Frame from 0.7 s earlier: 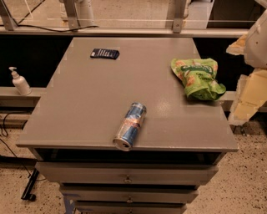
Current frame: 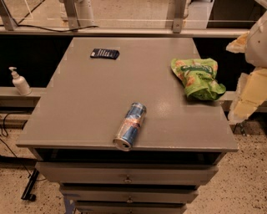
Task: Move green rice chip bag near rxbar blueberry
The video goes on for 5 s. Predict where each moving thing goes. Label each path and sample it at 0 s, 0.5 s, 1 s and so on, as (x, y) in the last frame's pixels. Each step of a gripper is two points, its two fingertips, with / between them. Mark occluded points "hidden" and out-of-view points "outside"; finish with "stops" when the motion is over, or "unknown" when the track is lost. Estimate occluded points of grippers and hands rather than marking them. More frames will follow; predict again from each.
green rice chip bag: (197, 79) (197, 79) (197, 79) (195, 76) (194, 74) (191, 70) (188, 61) (181, 57) (174, 54) (164, 50) (152, 42)
robot gripper: (232, 122)/(227, 49) (222, 109)/(222, 47) (213, 96)/(217, 45) (209, 97)/(213, 56) (204, 97)/(208, 67) (204, 86)/(206, 66) (203, 69)/(204, 59) (196, 65)/(196, 54) (189, 61)/(189, 50) (180, 58)/(179, 46) (164, 50)/(165, 39)

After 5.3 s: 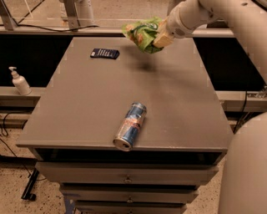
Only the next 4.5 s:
green rice chip bag: (145, 35) (138, 40) (131, 42) (124, 43) (120, 45) (116, 46) (117, 47) (118, 48) stops
dark blue rxbar blueberry: (105, 54) (105, 54) (105, 54) (103, 54) (100, 55) (97, 55) stops
robot gripper: (154, 44)/(155, 33) (146, 47)/(147, 37) (139, 49)/(140, 39) (132, 50)/(133, 41) (127, 52)/(129, 42) (125, 54)/(126, 44) (126, 54)/(127, 43) (127, 57)/(130, 40) (127, 66)/(134, 30) (141, 62)/(154, 20)

